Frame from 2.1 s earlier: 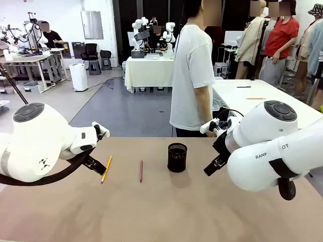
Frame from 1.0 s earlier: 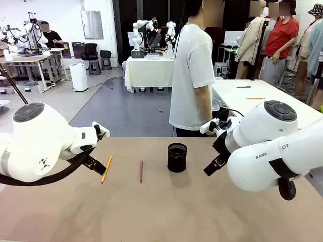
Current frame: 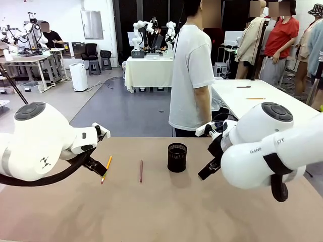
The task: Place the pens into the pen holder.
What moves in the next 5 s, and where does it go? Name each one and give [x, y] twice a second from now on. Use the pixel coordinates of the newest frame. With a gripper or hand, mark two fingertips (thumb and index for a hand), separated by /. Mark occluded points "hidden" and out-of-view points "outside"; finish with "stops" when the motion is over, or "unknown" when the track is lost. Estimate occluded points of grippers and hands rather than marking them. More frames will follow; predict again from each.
hand on the left: [216, 136]/[213, 139] [216, 136]/[212, 139] [215, 136]/[212, 139] [215, 136]/[212, 139] [215, 136]/[212, 139] [215, 136]/[212, 139] [216, 136]/[212, 139] [216, 136]/[212, 139] [215, 136]/[212, 139] [212, 136]/[209, 139] [206, 136]/[202, 140]
robot's left gripper: [104, 176]/[88, 165] [110, 166]/[96, 160] [87, 142]/[76, 135] [71, 119]/[60, 111] [61, 99]/[49, 92] [53, 85]/[39, 78] [50, 81]/[37, 75] [50, 81]/[37, 76] [50, 81]/[37, 76] [54, 88]/[42, 84] [89, 104]/[73, 102]
robot's right gripper: [216, 167]/[200, 178] [218, 161]/[205, 170] [239, 138]/[229, 147] [256, 113]/[248, 119] [272, 85]/[266, 91] [273, 72]/[268, 77] stops

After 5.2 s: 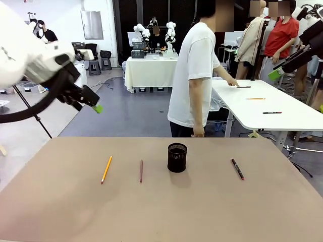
dark red pencil: [244, 87] [241, 87] [233, 89] [227, 94] [228, 96] [229, 93] [229, 92] [227, 91] [220, 89] [216, 88] [211, 89]
orange pencil: [256, 98] [256, 98] [256, 98] [256, 98] [256, 98] [256, 98] [248, 94] [236, 90] [222, 88] [217, 88] [212, 89]
hand on the left: [203, 137]/[199, 140] [200, 136]/[195, 139] [214, 114]/[212, 117] [224, 94]/[225, 97] [226, 97]/[227, 100] [227, 94]/[229, 96] [229, 93]/[230, 96] [229, 93]/[230, 96] [231, 92]/[231, 96] [256, 105]/[259, 106] [263, 110]/[266, 110]
hand on the right: [234, 86]/[239, 86] [233, 88]/[238, 88] [227, 90]/[230, 89] [221, 93]/[224, 93] [233, 95]/[238, 96] [248, 98]/[252, 99] [243, 96]/[247, 96] [230, 92]/[234, 91] [219, 89]/[222, 89] [215, 89]/[218, 89] [209, 89]/[212, 90]
robot's left gripper: [100, 111]/[82, 108] [114, 122]/[93, 120] [114, 124]/[94, 121] [139, 136]/[119, 135] [141, 147]/[121, 146] [150, 158]/[130, 158] [151, 161]/[131, 161] [151, 163]/[132, 163] [149, 165]/[129, 165] [150, 166]/[131, 166] [150, 168]/[133, 168]

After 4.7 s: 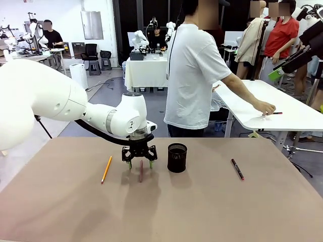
dark red pencil: [141, 171] [141, 171] [141, 171] [142, 171] [145, 166] [147, 149] [142, 134] [128, 130] [119, 119] [110, 109] [83, 94]
dark red pencil: [213, 89] [209, 89] [213, 85] [216, 85] [215, 88] [200, 98] [183, 103] [185, 108] [191, 108] [197, 108] [193, 106]
orange pencil: [214, 89] [210, 89] [213, 85] [215, 86] [215, 89] [200, 99] [183, 104] [184, 108] [191, 108] [197, 108] [192, 106]
black marker with red end: [273, 112] [264, 106] [216, 83] [213, 85] [213, 88] [199, 98] [180, 105] [175, 109] [175, 128] [175, 147] [175, 153]
hand on the left: [269, 113]/[273, 112] [260, 107]/[262, 108] [219, 86]/[222, 90] [216, 87]/[218, 92] [213, 90]/[215, 94] [199, 94]/[200, 97] [179, 99]/[182, 102] [172, 102]/[175, 103] [171, 121]/[175, 121] [170, 139]/[174, 139] [188, 103]/[188, 111]
hand on the right: [211, 89]/[214, 90] [208, 89]/[210, 90] [210, 83]/[215, 82] [212, 83]/[217, 81] [214, 88]/[217, 90] [201, 98]/[203, 101] [183, 104]/[183, 108] [182, 105]/[183, 109] [188, 105]/[189, 110] [195, 105]/[195, 110] [192, 103]/[191, 108]
robot's left gripper: [151, 167]/[132, 168] [149, 168]/[135, 168] [144, 168]/[140, 168] [144, 169]/[140, 169] [147, 166]/[144, 166] [153, 146]/[149, 148] [152, 130]/[150, 130] [137, 127]/[136, 126] [141, 130]/[140, 129] [121, 105]/[121, 104] [88, 88]/[89, 87]

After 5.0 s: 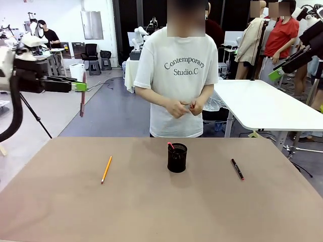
dark red pencil: [83, 94] [74, 91] [74, 91] [74, 91] [74, 91] [74, 91] [74, 91] [74, 91] [74, 91] [75, 92] [111, 107]
dark red pencil: [193, 106] [192, 106] [209, 113] [205, 113] [201, 112] [190, 123] [177, 136] [175, 150] [175, 153] stops
orange pencil: [192, 106] [190, 106] [168, 120] [170, 134] [173, 148] [174, 151] stops
hand on the left: [188, 103]/[188, 111] [188, 104]/[189, 107] [159, 111]/[164, 114] [174, 109]/[176, 115] [189, 107]/[188, 115] [183, 116]/[183, 122] [172, 128]/[175, 130] [168, 135]/[176, 135] [182, 113]/[180, 116] [165, 134]/[160, 138] outside
hand on the right: [192, 103]/[191, 108] [191, 105]/[188, 110] [207, 111]/[211, 112] [203, 111]/[204, 114] [198, 111]/[197, 117] [199, 113]/[200, 118] [201, 115]/[206, 119] [207, 117]/[213, 122] [212, 126]/[220, 131] [212, 134]/[218, 136] outside
robot's left gripper: [88, 88]/[89, 87] [70, 80]/[71, 79] [70, 80]/[71, 79] [71, 80]/[71, 79] [71, 80]/[71, 79] [71, 80]/[71, 79] [71, 80]/[71, 79] [71, 80]/[71, 79] [71, 80]/[71, 79] [73, 81]/[73, 81] [112, 99]/[113, 98]

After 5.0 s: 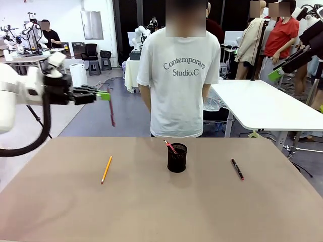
dark red pencil: [111, 107] [125, 112] [139, 116] [153, 120] [167, 120] [175, 129] [177, 140] [179, 156] stops
robot's left gripper: [112, 99]/[113, 98] [145, 115]/[145, 114] [150, 112]/[151, 110] [153, 112]/[154, 111] [169, 111]/[169, 110] [176, 122]/[177, 120] [178, 131]/[179, 130] [177, 131]/[179, 126] [173, 132]/[178, 122] [172, 133]/[177, 123] [166, 129]/[168, 118]

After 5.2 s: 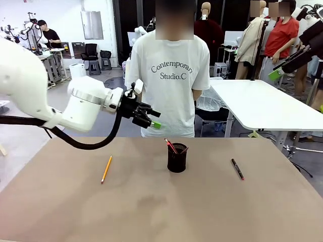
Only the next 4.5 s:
robot's left gripper: [160, 127]/[160, 116] [146, 130]/[142, 118] [131, 132]/[122, 120] [131, 132]/[121, 120] [98, 134]/[83, 124] [119, 146]/[100, 141] [117, 151]/[98, 150] [115, 159]/[96, 157] stops

